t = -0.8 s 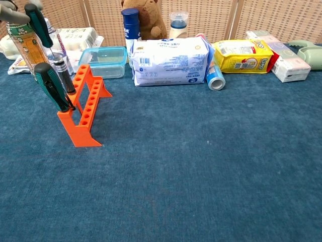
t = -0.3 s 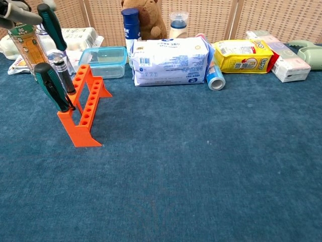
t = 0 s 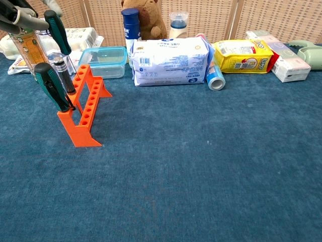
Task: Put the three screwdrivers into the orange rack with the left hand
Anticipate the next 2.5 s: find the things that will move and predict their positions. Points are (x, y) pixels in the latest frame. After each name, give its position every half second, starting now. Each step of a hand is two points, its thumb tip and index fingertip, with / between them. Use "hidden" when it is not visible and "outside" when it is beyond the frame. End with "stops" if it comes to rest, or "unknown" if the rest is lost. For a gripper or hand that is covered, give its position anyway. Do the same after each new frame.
green and black screwdriver: (60, 38) (62, 41) (63, 53) (71, 64) (75, 65) (76, 65)
left robot hand: (47, 26)/(60, 14) (50, 30)/(62, 18) (49, 42)/(60, 31) (54, 49)/(68, 39) (41, 27)/(58, 15) outside

